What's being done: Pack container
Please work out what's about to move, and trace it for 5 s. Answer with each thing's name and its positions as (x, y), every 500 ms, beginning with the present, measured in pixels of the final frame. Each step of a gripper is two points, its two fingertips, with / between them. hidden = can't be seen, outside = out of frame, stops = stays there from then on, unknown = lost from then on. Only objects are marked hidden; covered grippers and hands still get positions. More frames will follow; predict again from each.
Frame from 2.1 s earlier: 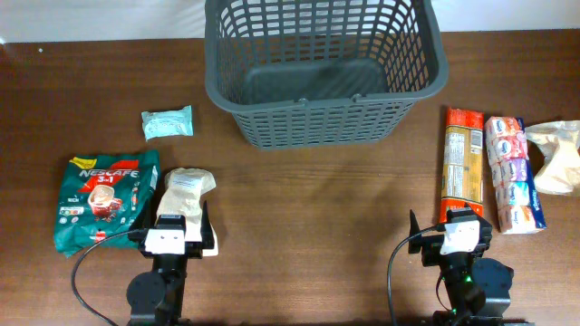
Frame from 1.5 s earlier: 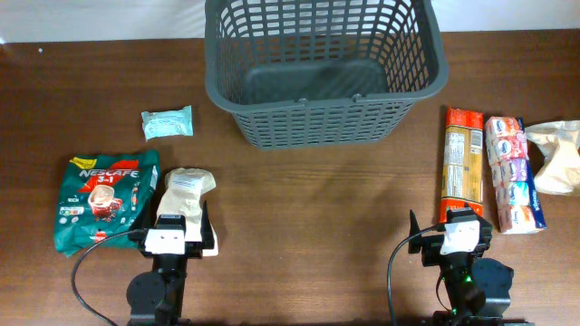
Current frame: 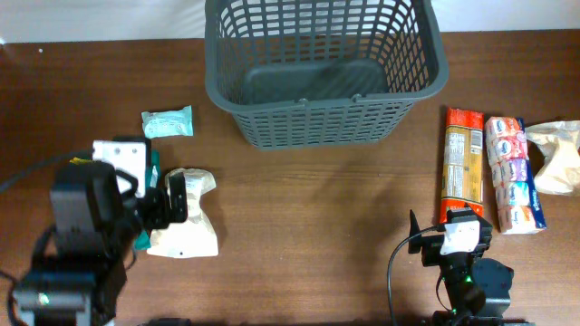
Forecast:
green Nescafe coffee bag: (106, 201) (106, 201) (106, 201) (106, 201) (107, 201) (107, 201) (106, 199) (100, 190) (96, 151) (117, 80) (206, 35)
left gripper: (111, 177)/(179, 175) (100, 185)/(166, 182) (102, 179)/(160, 176) (105, 185)/(160, 183) (113, 189)/(159, 188) (120, 189)/(154, 189) (122, 186)/(150, 186) (115, 174)/(142, 174) (110, 142)/(134, 142) (133, 90)/(160, 90) (203, 45)/(225, 53)

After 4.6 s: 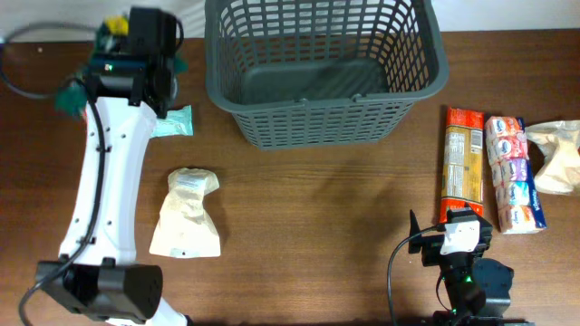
green Nescafe coffee bag: (120, 71) (219, 29) (286, 22) (315, 53) (338, 80) (336, 88) stops
beige pouch with white label: (187, 215) (187, 215) (187, 215) (187, 215) (187, 215) (187, 215) (187, 215) (187, 215) (188, 216) (189, 217) (181, 199)
left gripper: (136, 83)/(163, 83) (214, 40)/(234, 48) (270, 27)/(284, 40) (300, 50)/(311, 64) (304, 57)/(315, 73) (204, 0)/(234, 23) (86, 91)/(152, 91) (145, 156)/(186, 152) (167, 193)/(205, 192) (176, 208)/(206, 208) (173, 194)/(192, 194)

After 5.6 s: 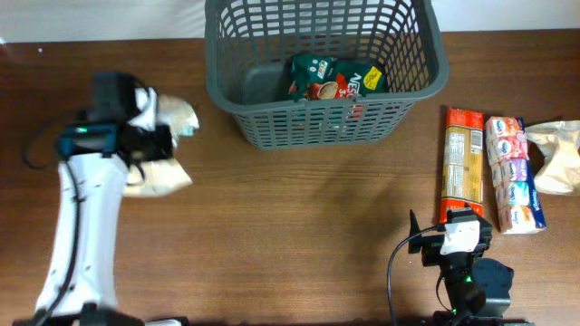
beige pouch with white label: (159, 148) (131, 38) (217, 5) (282, 27) (303, 45) (295, 59) (287, 74) (284, 80) stops
left gripper: (147, 145)/(166, 145) (111, 54)/(132, 54) (198, 14)/(217, 29) (261, 35)/(274, 48) (245, 49)/(266, 59) (175, 59)/(214, 65) (105, 69)/(162, 70) (113, 108)/(156, 100) (142, 124)/(169, 94) (157, 132)/(168, 96) (164, 137)/(167, 103)

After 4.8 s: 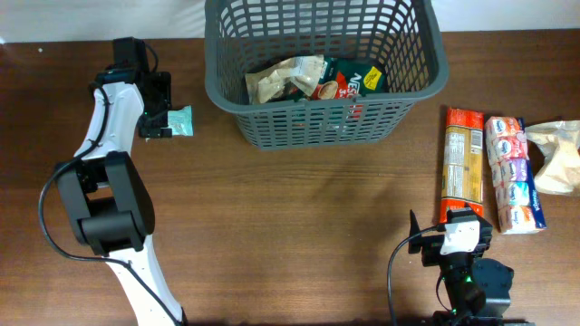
small light teal packet: (168, 123) (167, 126) (166, 132) (165, 118) (149, 35) (241, 22) (327, 37) (357, 71) (371, 85) stops
left gripper: (163, 137)/(167, 100) (164, 138)/(167, 107) (165, 139)/(167, 115) (161, 124)/(164, 108) (148, 43)/(146, 24) (227, 39)/(228, 22) (316, 50)/(314, 38) (344, 82)/(352, 65) (274, 77)/(295, 46) (158, 75)/(177, 43) (101, 47)/(129, 43)
right gripper: (411, 210)/(468, 205) (411, 210)/(468, 205) (411, 210)/(468, 205) (411, 210)/(468, 205) (411, 210)/(468, 205) (411, 210)/(468, 205) (411, 210)/(468, 205) (411, 210)/(468, 205) (411, 210)/(468, 205) (414, 210)/(473, 202) (428, 198)/(492, 186)

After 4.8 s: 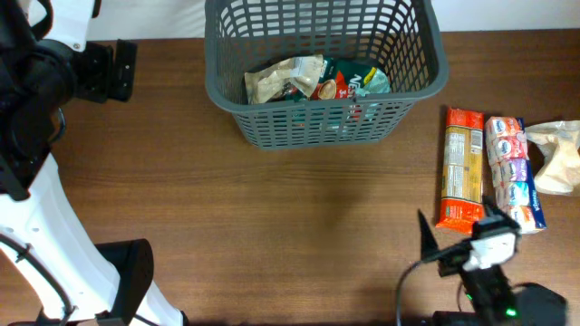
orange spaghetti pack: (462, 169) (462, 169) (462, 169) (462, 169) (464, 161) (499, 89) (446, 39) (351, 33) (323, 40) (321, 49) (314, 74)
right gripper: (420, 210)/(484, 196) (446, 174)/(507, 168) (455, 152)/(505, 155) (452, 151)/(492, 158) (455, 150)/(482, 156) (493, 83)/(515, 88) (441, 39)/(461, 32) (353, 41)/(365, 23) (329, 53)/(337, 34) (327, 64)/(337, 46) (322, 75)/(337, 53)

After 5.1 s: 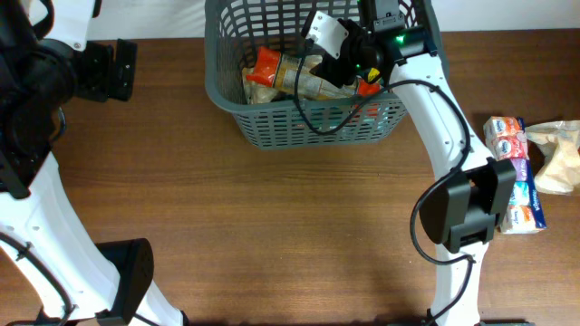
multicolour tissue multipack: (514, 175) (514, 175) (514, 175) (514, 175) (484, 135) (433, 69) (365, 39) (342, 43) (318, 47) (314, 48) (314, 48)
right gripper: (321, 78)/(337, 54) (397, 25)/(426, 5) (486, 95)/(524, 92) (502, 142)/(543, 147) (464, 125)/(498, 122) (422, 74)/(446, 57) (365, 53)/(380, 26) (342, 53)/(355, 23) (318, 53)/(331, 21) outside (542, 129)/(578, 138)

